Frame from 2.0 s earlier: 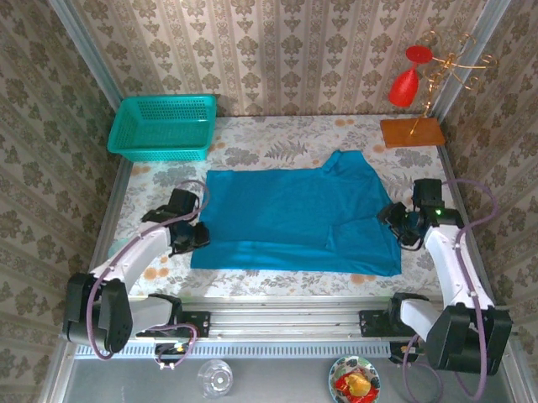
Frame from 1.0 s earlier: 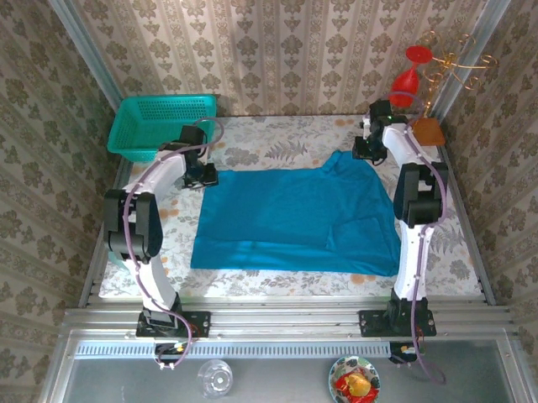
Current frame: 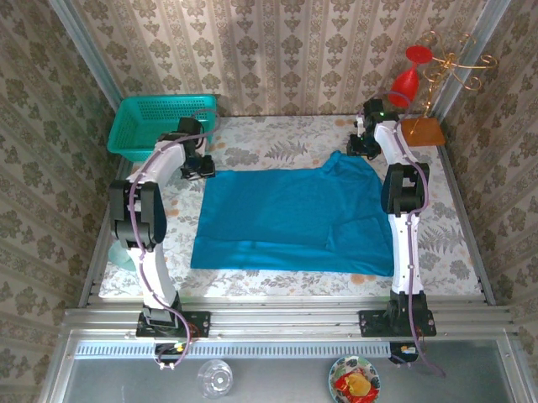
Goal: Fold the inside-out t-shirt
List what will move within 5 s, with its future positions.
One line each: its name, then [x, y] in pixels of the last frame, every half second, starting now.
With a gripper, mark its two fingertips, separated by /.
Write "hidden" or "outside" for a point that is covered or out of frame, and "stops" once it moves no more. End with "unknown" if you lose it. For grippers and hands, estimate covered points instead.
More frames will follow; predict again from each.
robot's left gripper: [204, 177]/[211, 176] [204, 179]/[211, 177] [206, 174]/[214, 172] [204, 170]/[212, 169] [208, 166]/[213, 166] [206, 164]/[213, 164] [205, 169]/[211, 169] [208, 168]/[213, 167] [201, 163]/[208, 163] [203, 169]/[210, 167] [206, 170]/[211, 169]
robot's right gripper: [351, 155]/[360, 155] [354, 153]/[355, 153] [355, 145]/[356, 145] [355, 149]/[356, 149] [357, 146]/[358, 146] stops

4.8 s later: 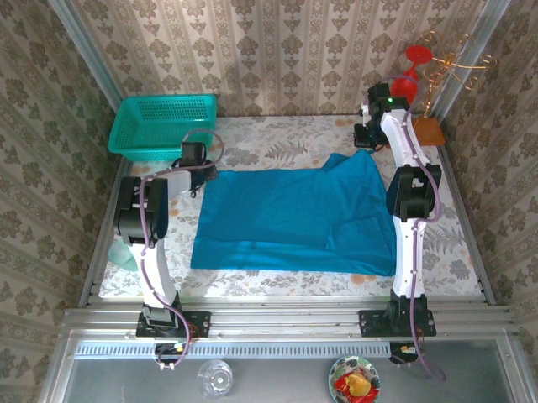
robot's left gripper: [205, 172]/[211, 170] [208, 168]/[208, 168] [203, 170]/[208, 168] [205, 165]/[210, 163] [204, 169]/[209, 167] [206, 168]/[211, 166] [207, 170]/[212, 168] [203, 177]/[212, 174] [210, 169]/[212, 168] [203, 170]/[203, 169] [199, 175]/[199, 175]
robot's right gripper: [361, 147]/[362, 147] [362, 147]/[362, 148] [363, 146]/[363, 146] [363, 145]/[364, 145] [363, 145]/[364, 145] [366, 136]/[366, 136] [365, 139]/[366, 139] [365, 139]/[366, 139] [365, 139]/[366, 139] [367, 142]/[367, 142] [379, 160]/[379, 160]

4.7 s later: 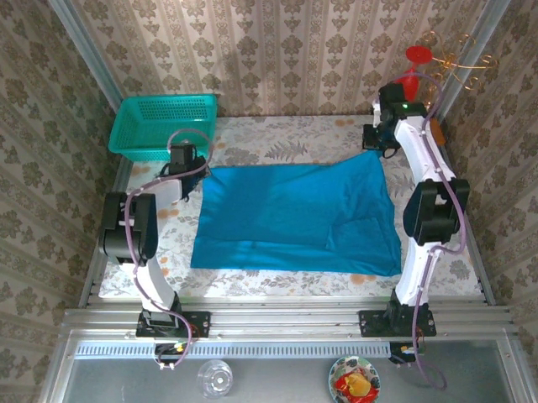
teal t-shirt: [301, 217] [300, 224] [298, 231] [298, 235] stops
robot's left gripper: [201, 167]/[201, 166] [196, 183]/[197, 183] [192, 204]/[192, 204] [191, 223]/[192, 222] [188, 214]/[193, 211] [223, 206]/[224, 205] [231, 214]/[232, 214] [236, 216]/[237, 215] [236, 220]/[237, 219] [236, 220]/[237, 219] [251, 216]/[253, 215]
robot's right gripper: [371, 146]/[372, 146] [385, 179]/[385, 179] [387, 211]/[387, 212] [385, 227]/[389, 231] [357, 208]/[367, 213] [299, 209]/[307, 209] [303, 231]/[311, 230] [310, 227]/[319, 227] [335, 207]/[347, 206] [340, 229]/[348, 229] [346, 210]/[356, 211]

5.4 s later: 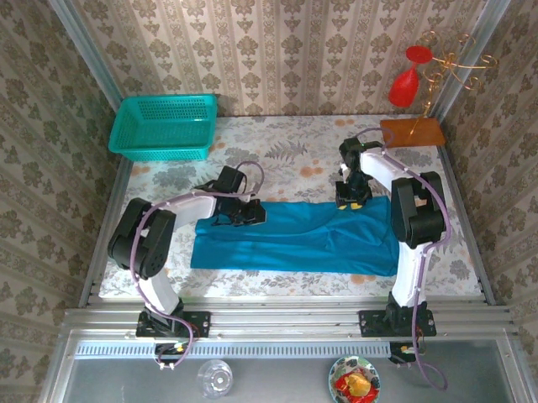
robot's left gripper: [264, 220]/[266, 220] [264, 222]/[265, 221] [266, 217]/[267, 217] [266, 215]/[267, 215] [262, 215]/[264, 214] [280, 217]/[282, 217] [276, 214]/[279, 214] [272, 216]/[274, 216] [268, 217]/[270, 217] stops
robot's right gripper: [343, 207]/[352, 207] [348, 216]/[348, 216] [351, 244]/[352, 244] [353, 245]/[361, 247] [364, 219]/[376, 225] [374, 240]/[389, 251] [349, 237]/[362, 242] [339, 249]/[353, 250] [337, 250]/[348, 251] [331, 255]/[337, 255] [341, 247]/[350, 246]

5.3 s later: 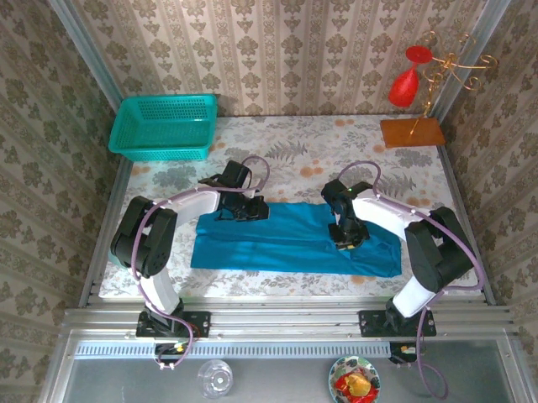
teal t-shirt: [298, 238] [298, 238] [298, 238] [298, 238] [298, 238] [298, 238] [298, 238] [298, 238] [293, 238] [287, 238] [284, 238]
robot's left gripper: [266, 217]/[268, 216] [265, 217]/[267, 216] [264, 217]/[266, 217] [263, 217]/[266, 217] [261, 216]/[263, 216] [251, 211]/[253, 211] [223, 223]/[225, 222] [213, 226]/[215, 225] [210, 235]/[212, 234] [200, 234]/[202, 232] [199, 233]/[201, 232]
robot's right gripper: [343, 247]/[349, 246] [342, 248]/[354, 245] [341, 251]/[350, 248] [345, 255]/[349, 253] [335, 257]/[340, 256] [340, 234]/[350, 234] [364, 239]/[376, 250] [374, 222]/[387, 231] [376, 226]/[393, 231] [368, 231]/[390, 236] [363, 236]/[380, 239]

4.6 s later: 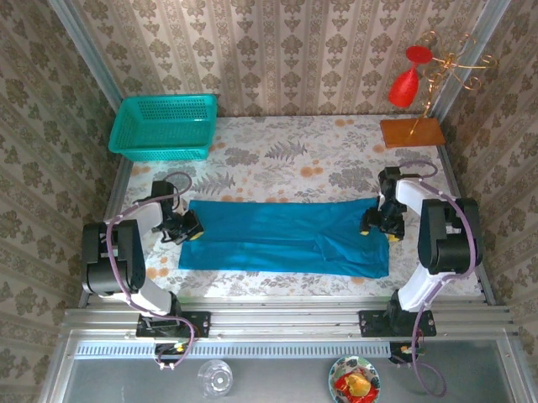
teal t-shirt: [286, 238] [284, 238] [283, 238] [320, 232] [322, 231] [306, 231] [293, 231] [287, 231] [282, 231] [278, 231] [276, 230]
robot's left gripper: [199, 234]/[201, 232] [199, 233]/[201, 232] [198, 233]/[200, 232] [198, 230]/[200, 228] [228, 233]/[229, 233] [237, 233]/[237, 233] [238, 233]/[238, 233] [238, 233]/[238, 233] [238, 233]/[238, 233] [237, 233]/[237, 233] [219, 229]/[222, 228]
robot's right gripper: [366, 234]/[388, 238] [363, 236]/[378, 239] [368, 238]/[370, 238] [402, 221]/[402, 222] [399, 214]/[400, 214] [324, 222]/[325, 223] [283, 215]/[284, 215] [266, 215]/[267, 215] [264, 215]/[265, 215] [257, 215]/[258, 215] [245, 205]/[255, 207]

